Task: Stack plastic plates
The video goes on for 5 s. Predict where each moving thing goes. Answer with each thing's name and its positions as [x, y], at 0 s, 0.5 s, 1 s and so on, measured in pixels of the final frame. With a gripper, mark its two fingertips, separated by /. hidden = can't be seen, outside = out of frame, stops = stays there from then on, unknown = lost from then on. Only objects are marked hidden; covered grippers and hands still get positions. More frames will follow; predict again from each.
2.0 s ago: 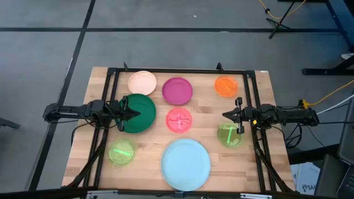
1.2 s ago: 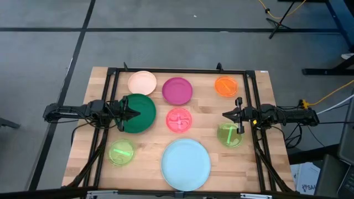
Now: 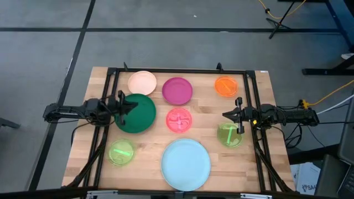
dark green plate: [136, 113] [136, 113] [136, 113] [136, 113] [136, 113] [136, 113] [137, 113] [140, 111] [143, 110] [149, 114] [158, 121]
pale peach plate: [142, 83] [142, 83] [142, 83] [142, 83] [142, 83] [142, 83] [141, 82] [138, 79] [135, 76] [134, 78] [134, 83]
robot's left gripper: [138, 103]/[138, 104] [139, 104]/[139, 105] [147, 112]/[147, 112] [152, 111]/[152, 112] [159, 114]/[160, 119] [154, 122]/[156, 127] [148, 123]/[149, 127] [148, 124]/[148, 127] [148, 125]/[148, 125] [152, 129]/[152, 129] [157, 137]/[157, 137]
robot's right gripper: [223, 115]/[223, 114] [223, 114]/[223, 114] [224, 109]/[224, 108] [228, 109]/[228, 108] [229, 111]/[229, 104] [233, 107]/[234, 99] stops

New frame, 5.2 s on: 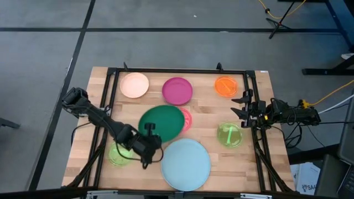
dark green plate: [161, 124] [170, 138] [178, 151] [181, 157] stops
light blue plate: [186, 165] [184, 163] [182, 161] [181, 160] stops
robot's left gripper: [159, 143]/[159, 143] [166, 167]/[166, 168] [170, 177]/[170, 178] [172, 172]/[170, 176] [168, 148]/[167, 153] [166, 111]/[166, 117] [165, 97]/[165, 104] [168, 98]/[167, 104] [169, 96]/[169, 101] [170, 99]/[170, 100] [172, 102]/[172, 103]

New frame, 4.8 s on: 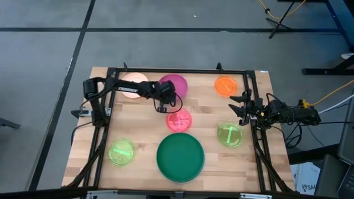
magenta plate: [173, 88] [179, 99] [180, 133] [180, 150] [179, 152] [179, 155] stops
robot's left gripper: [171, 100]/[171, 100] [173, 114]/[173, 114] [169, 152]/[168, 152] [169, 163]/[169, 164] [171, 163]/[170, 164] [170, 162]/[168, 166] [161, 122]/[161, 127] [151, 99]/[153, 104] [143, 86]/[146, 92] stops

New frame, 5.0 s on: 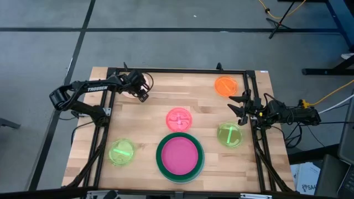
pale peach plate: [134, 85] [134, 85] [136, 84] [139, 84] [145, 85] [150, 86] [166, 97] [177, 125] [181, 144] [180, 153] [180, 157]
robot's left gripper: [141, 88]/[145, 93] [144, 91]/[147, 95] [145, 94]/[147, 97] [147, 96]/[147, 96] [148, 96]/[148, 96] [154, 96]/[154, 97] [168, 109]/[168, 109] [171, 138]/[171, 139] [171, 159]/[171, 160] [173, 161]/[172, 162] [173, 160]/[171, 164]

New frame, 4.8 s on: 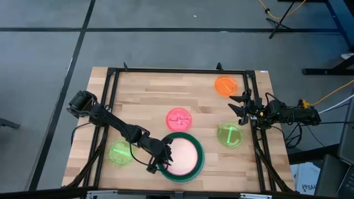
translucent pink plate: [179, 120] [179, 120] [179, 120] [179, 120] [179, 120] [179, 120] [179, 120] [180, 120] [177, 119] [176, 122] [175, 131]
robot's left gripper: [173, 162]/[171, 165] [177, 138]/[177, 143] [176, 107]/[178, 113] [169, 100]/[172, 105] [169, 105]/[171, 109] [169, 111]/[172, 115] [171, 113]/[173, 116] [171, 113]/[172, 114] [171, 109]/[171, 109] [170, 101]/[170, 101] [171, 118]/[171, 118]

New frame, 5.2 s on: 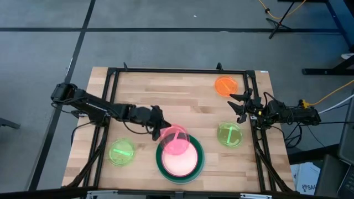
translucent pink plate: [175, 140] [177, 153] [177, 156] stops
robot's left gripper: [171, 125]/[171, 125] [176, 139]/[176, 139] [177, 142]/[177, 142] [177, 141]/[177, 141] [175, 142]/[174, 146] [154, 137]/[154, 140] [149, 133]/[150, 136] [141, 134]/[142, 138] [132, 137]/[131, 141] [126, 138]/[126, 142] [126, 143]/[126, 143]

